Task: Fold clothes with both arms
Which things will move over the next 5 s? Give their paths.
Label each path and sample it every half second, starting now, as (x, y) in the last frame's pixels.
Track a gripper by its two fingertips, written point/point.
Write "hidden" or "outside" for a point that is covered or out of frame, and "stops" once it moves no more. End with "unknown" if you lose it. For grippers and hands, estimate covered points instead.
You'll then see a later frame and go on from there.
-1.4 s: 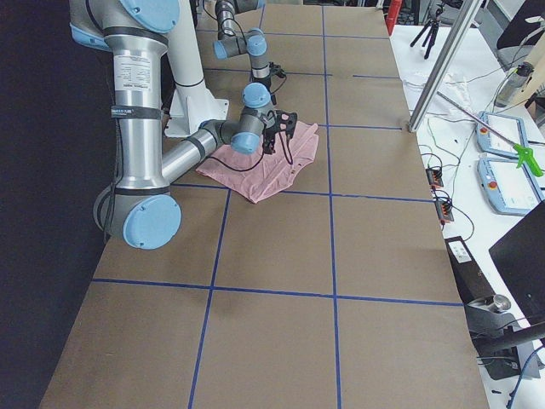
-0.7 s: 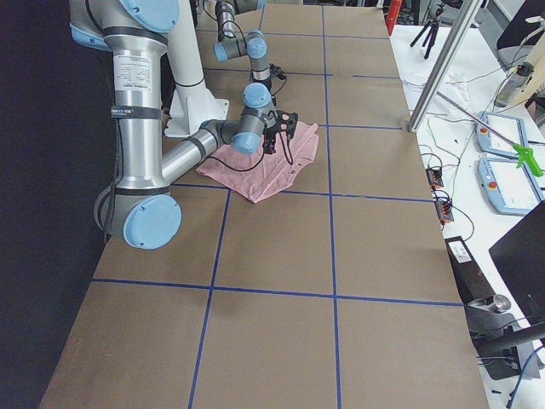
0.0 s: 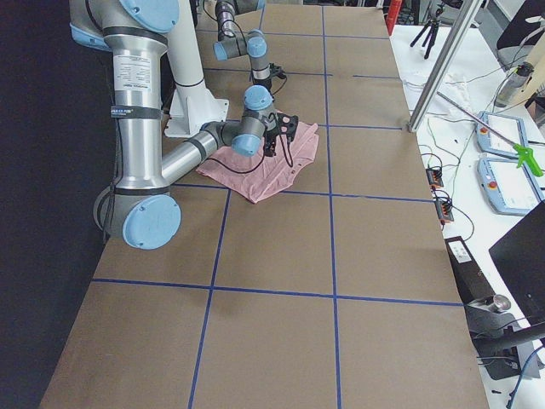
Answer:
pink shirt: (262, 158) (277, 149) (291, 140) (304, 132) (313, 129) stops
robot's left gripper: (269, 110)/(269, 111) (279, 105)/(280, 105) (308, 97)/(309, 97) (341, 96)/(341, 96) (358, 100)/(358, 100) (359, 97)/(365, 101) (344, 91)/(353, 96) (303, 86)/(313, 91) (264, 96)/(275, 103) (257, 99)/(267, 107) (258, 99)/(268, 106)

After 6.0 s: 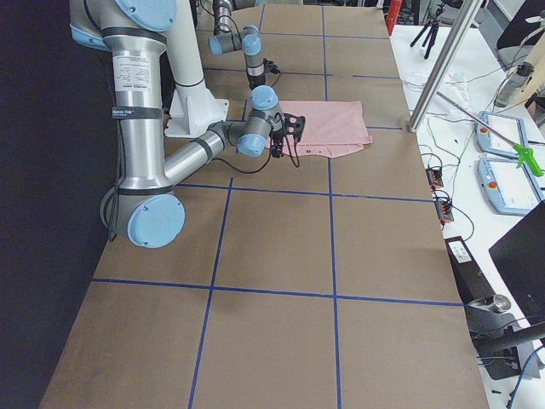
robot's left gripper: (262, 104)/(263, 104) (263, 102)/(264, 102) (266, 98)/(267, 99) (266, 98)/(267, 98) (266, 98)/(267, 98) (266, 99)/(266, 99) (267, 99)/(267, 99) (267, 99)/(267, 99) (267, 99)/(267, 99) (266, 98)/(266, 98) (253, 94)/(253, 95)
robot's right gripper: (287, 135)/(282, 155) (287, 137)/(281, 157) (282, 135)/(271, 152) (275, 128)/(264, 142) (276, 133)/(265, 146) (276, 138)/(265, 151) (274, 140)/(265, 151) (272, 143)/(268, 148) (271, 144)/(270, 144) (271, 139)/(271, 140) (264, 131)/(264, 132)

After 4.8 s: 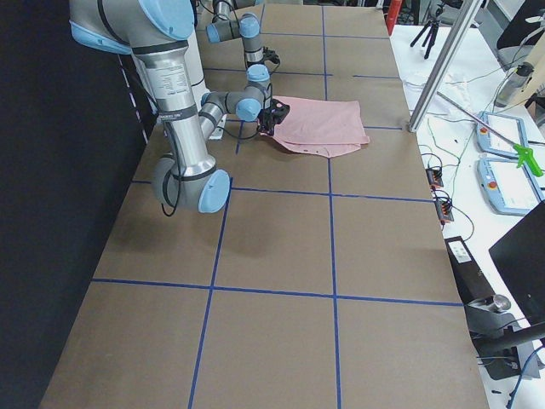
pink shirt: (314, 125) (301, 123) (299, 122) (304, 123) (311, 124) (320, 126) (328, 126) stops
robot's left gripper: (262, 97)/(262, 97) (244, 88)/(244, 88) (250, 83)/(250, 83) (271, 80)/(271, 81) (283, 83)/(284, 83) (319, 83)/(320, 83) (346, 81)/(350, 84) (345, 78)/(354, 84) (347, 58)/(354, 64) (346, 14)/(348, 22) outside
robot's right gripper: (270, 134)/(269, 135) (257, 128)/(256, 129) (259, 122)/(258, 122) (281, 122)/(280, 123) (296, 122)/(296, 122) (332, 124)/(331, 125) (359, 132)/(355, 138) (370, 129)/(360, 144) (380, 151)/(373, 169) (366, 204)/(368, 228) (333, 254)/(340, 285)

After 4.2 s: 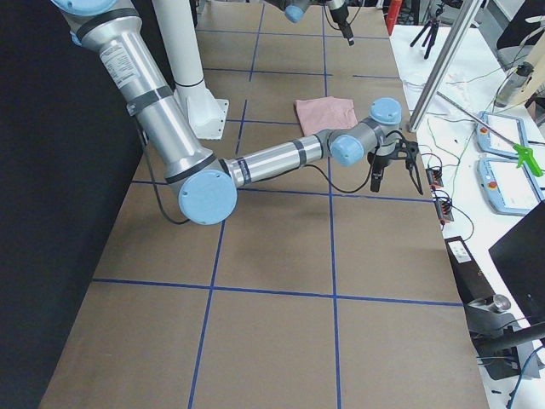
robot's left gripper: (347, 37)/(352, 45) outside/(344, 5) outside outside outside/(314, 1) outside stops
robot's right gripper: (378, 171)/(375, 192) (354, 231)/(359, 258) (315, 258)/(320, 291) (302, 254)/(306, 287) (298, 254)/(300, 285) (295, 253)/(295, 283) (299, 259)/(301, 289) (299, 263)/(302, 293) (297, 265)/(299, 295) (295, 268)/(297, 299) (294, 270)/(293, 301)

